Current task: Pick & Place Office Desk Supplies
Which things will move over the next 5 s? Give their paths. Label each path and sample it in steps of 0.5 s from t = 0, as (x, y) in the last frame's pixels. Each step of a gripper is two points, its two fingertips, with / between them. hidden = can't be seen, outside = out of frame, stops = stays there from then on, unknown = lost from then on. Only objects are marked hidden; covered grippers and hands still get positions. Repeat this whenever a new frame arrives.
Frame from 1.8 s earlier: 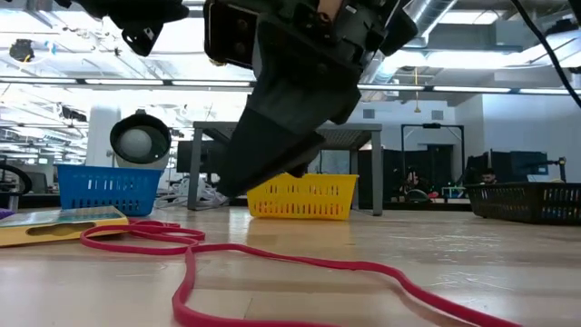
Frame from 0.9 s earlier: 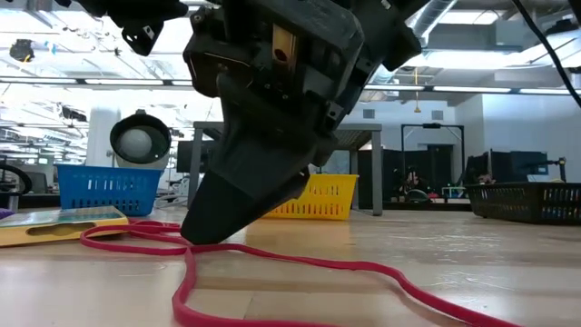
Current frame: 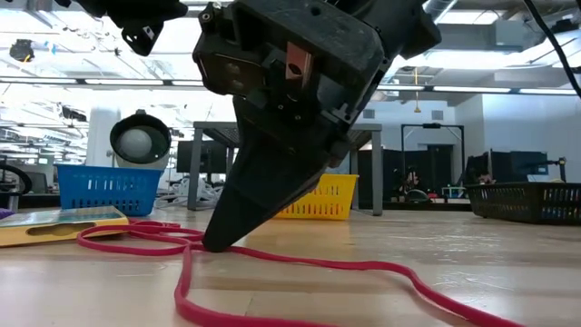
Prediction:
red rubber band: (329, 291) (354, 258) (352, 262) (349, 266) (348, 268) (350, 268) (363, 259) (378, 228) (356, 169) (416, 132) (472, 100)
robot's right gripper: (251, 308)/(251, 308) (318, 240)/(318, 240) (322, 211)/(322, 211) (321, 184)/(316, 200) (336, 260)/(326, 258) (328, 313)/(327, 310) (347, 262)/(347, 262) (359, 188)/(359, 188) (349, 114)/(349, 114) (413, 75)/(413, 75) (458, 56)/(458, 56)

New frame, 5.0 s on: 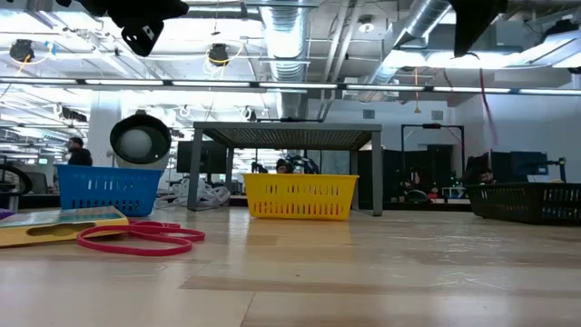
red rubber band: (472, 100) (496, 117) (520, 135) (534, 145) hidden hidden hidden hidden hidden hidden hidden
red rubber band: (141, 240) (141, 240) (141, 240) (141, 240) (141, 240) (141, 240) (141, 240) (141, 240) (143, 239) (152, 236) (172, 212)
robot's left gripper: (187, 7)/outside (184, 17)/(178, 6) (184, 17)/(178, 6) (184, 17)/(178, 6) (184, 18)/(178, 7) (177, 36)/(172, 23) (126, 95)/(119, 86) (140, 141)/(128, 131) (160, 210)/(129, 200) (179, 238)/(157, 240) (185, 235)/(185, 236)
robot's right gripper: (458, 56)/(458, 56) (488, 78)/(488, 78) (513, 96)/(513, 96) (543, 120)/(544, 120) (516, 123)/(530, 125) (390, 80)/(392, 91) (355, 117)/(355, 124) (356, 123)/(356, 129) (371, 126)/(370, 132) (382, 122)/(380, 129) (384, 121)/(382, 128)

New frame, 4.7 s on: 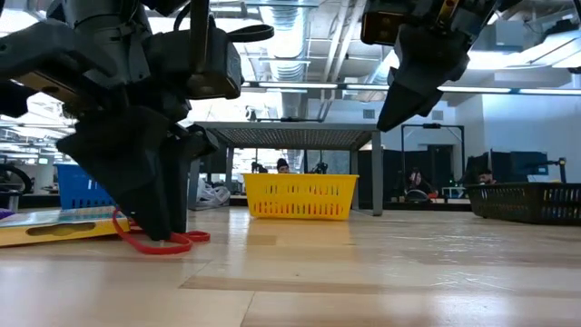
red rubber band: (158, 235) (181, 197) (226, 26) (250, 17) (269, 10) (280, 9) (290, 8) (353, 33) (428, 63) (504, 94) (526, 153)
robot's left gripper: (183, 238)/(170, 240) (198, 192)/(198, 192) (241, 28)/(241, 28) (272, 7)/(272, 7) (279, 0)/(279, 0) outside outside outside outside outside outside
robot's right gripper: (383, 121)/(381, 128) (383, 121)/(381, 128) outside/(311, 13) outside/(287, 5) (275, 3)/(276, 25) (274, 7)/(274, 7) (287, 14)/(287, 15) (346, 10)/(346, 10) (440, 72)/(440, 72) (512, 101)/(512, 101) (538, 154)/(538, 154)

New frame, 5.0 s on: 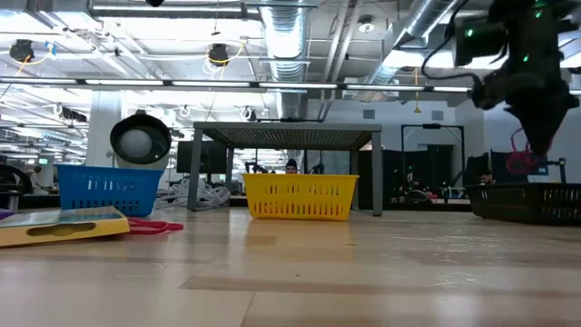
red rubber band: (526, 153) (526, 174) hidden hidden hidden hidden hidden hidden hidden hidden hidden
red rubber band: (150, 226) (150, 226) (150, 226) (150, 226) (150, 226) (150, 226) (150, 226) (150, 226) (150, 226) (155, 226) (198, 93)
robot's left gripper: outside outside outside (157, 23)/(149, 6) (117, 117)/(109, 110) (149, 47)/(144, 36) (153, 157)/(146, 152) (145, 207)/(132, 203) (153, 245)/(138, 245) (164, 235)/(164, 235) (215, 82)/(215, 82)
robot's right gripper: (538, 154)/(538, 154) (550, 184)/(553, 184) (536, 186)/(549, 186) (490, 142)/(499, 149) (375, 43)/(373, 63) (270, 102)/(271, 116) (302, 8)/(303, 21) (323, 20)/(323, 33) (326, 8)/(326, 23) (333, 7)/(332, 22) outside/(350, 10)

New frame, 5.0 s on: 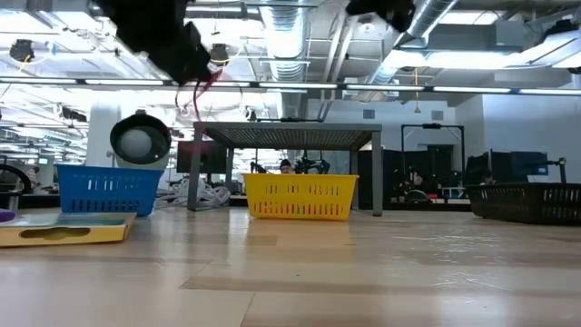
red rubber band: (198, 93) (281, 20) (316, 17) (351, 13) (386, 10) (386, 12) (376, 8) (372, 5) stops
robot's left gripper: (215, 82)/(215, 82) (294, 7)/(294, 7) (382, 37)/(382, 37) (413, 44)/(413, 44) outside outside outside outside outside outside outside
robot's right gripper: outside/(350, 10) outside outside outside outside outside outside/(390, 8) outside outside outside outside

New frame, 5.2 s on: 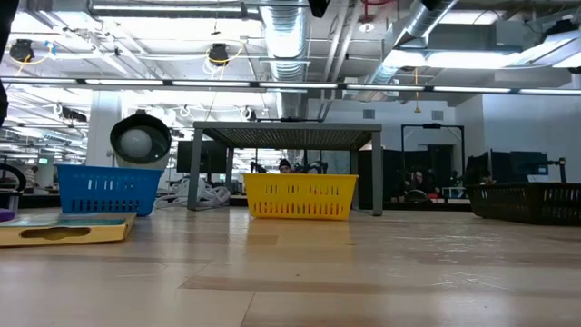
red rubber band: (374, 3) (388, 9) (459, 52) (508, 94) (531, 137) hidden hidden hidden hidden hidden hidden
robot's left gripper: outside outside outside (218, 60)/(216, 48) (192, 80)/(190, 68) (178, 89)/(175, 77) (170, 85)/(165, 71) (20, 132)/(5, 119) outside outside outside
robot's right gripper: outside outside (448, 40)/(448, 40) (502, 79)/(502, 79) (531, 137)/(531, 137) (515, 141)/(517, 144) (523, 161)/(528, 161) (497, 141)/(502, 144) (439, 65)/(439, 78) stops

